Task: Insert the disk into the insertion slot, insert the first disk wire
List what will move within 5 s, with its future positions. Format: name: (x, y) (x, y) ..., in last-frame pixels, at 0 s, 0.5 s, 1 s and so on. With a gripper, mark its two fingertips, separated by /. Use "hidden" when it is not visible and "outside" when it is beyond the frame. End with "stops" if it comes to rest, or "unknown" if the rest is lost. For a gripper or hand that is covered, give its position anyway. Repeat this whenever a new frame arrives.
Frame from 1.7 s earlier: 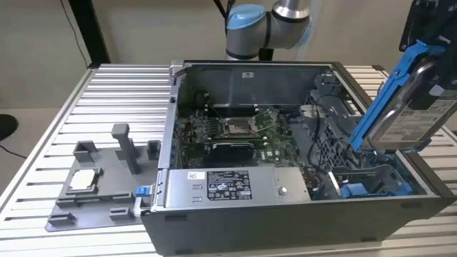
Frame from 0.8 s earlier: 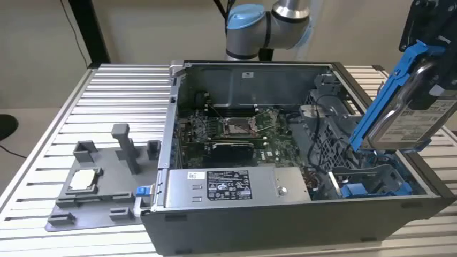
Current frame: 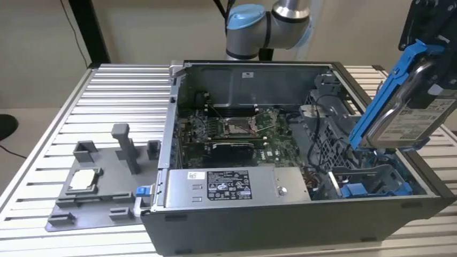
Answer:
hard disk in blue caddy: (415, 101) (415, 103) (415, 105) (415, 107) (415, 108) (414, 109) (411, 114) (407, 120) (403, 126) (400, 132) (397, 137)
gripper: (407, 96)/(407, 96) (410, 101)/(410, 101) (409, 103)/(409, 103) (408, 104)/(408, 104) (408, 104)/(408, 104) (406, 106)/(406, 106) (402, 112)/(402, 112) (399, 117)/(399, 117) (397, 123)/(397, 123) (395, 130)/(395, 130) (392, 134)/(392, 134)

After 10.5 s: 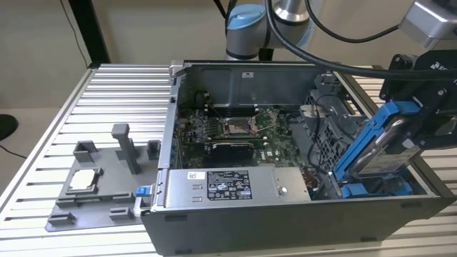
hard disk in blue caddy: (391, 142) (390, 142) (389, 141) (389, 142) (389, 143) (388, 145) (387, 147) (386, 148) (374, 166) (363, 180) (356, 189)
gripper: (386, 140)/(386, 140) (385, 141)/(385, 141) (384, 140)/(384, 140) (385, 140)/(385, 140) (386, 141)/(386, 141) (385, 143)/(385, 143) (384, 146)/(384, 146) (382, 149)/(382, 149) (381, 149)/(381, 149) (373, 121)/(403, 171) (373, 121)/(403, 171)

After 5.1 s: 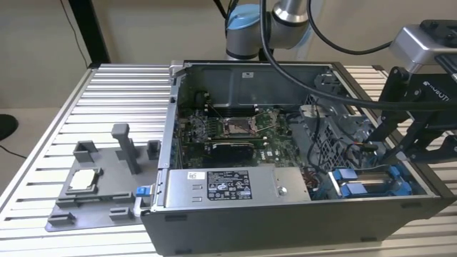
gripper: (373, 121)/(403, 171) (372, 121)/(402, 170) (371, 120)/(400, 169) (371, 120)/(400, 169) (368, 116)/(395, 163) (364, 111)/(390, 156) (361, 108)/(387, 152) (361, 106)/(386, 149) (365, 107)/(391, 150) (366, 109)/(391, 152) (367, 111)/(391, 154)

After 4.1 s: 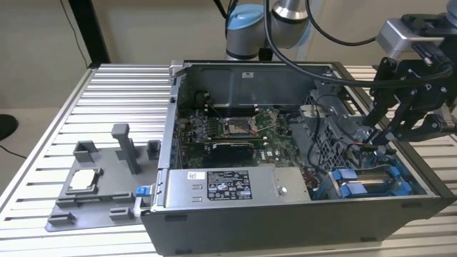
gripper: (366, 107)/(391, 150) (366, 110)/(391, 152) (367, 112)/(391, 154) (368, 114)/(391, 156) (369, 115)/(390, 157) (367, 116)/(387, 159) (366, 117)/(385, 160) (367, 119)/(384, 161) stops

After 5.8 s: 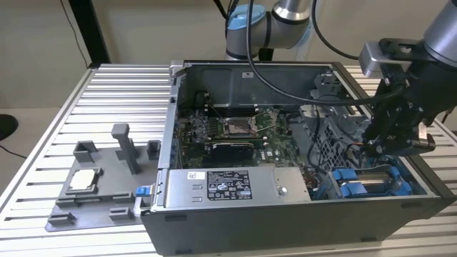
disk wire with black connector: (361, 148) (361, 148) (361, 148) (361, 148) (361, 148) (363, 150) (364, 151) (365, 152) (365, 153) (366, 154) (368, 156)
gripper: (368, 121)/(381, 163) (368, 121)/(381, 163) (367, 120)/(380, 162) (369, 144)/(369, 144) (369, 144)/(369, 144) (372, 149)/(372, 149) (373, 150)/(373, 150) (373, 151)/(373, 151) (377, 153)/(377, 153) (379, 156)/(379, 156) (378, 158)/(378, 158)

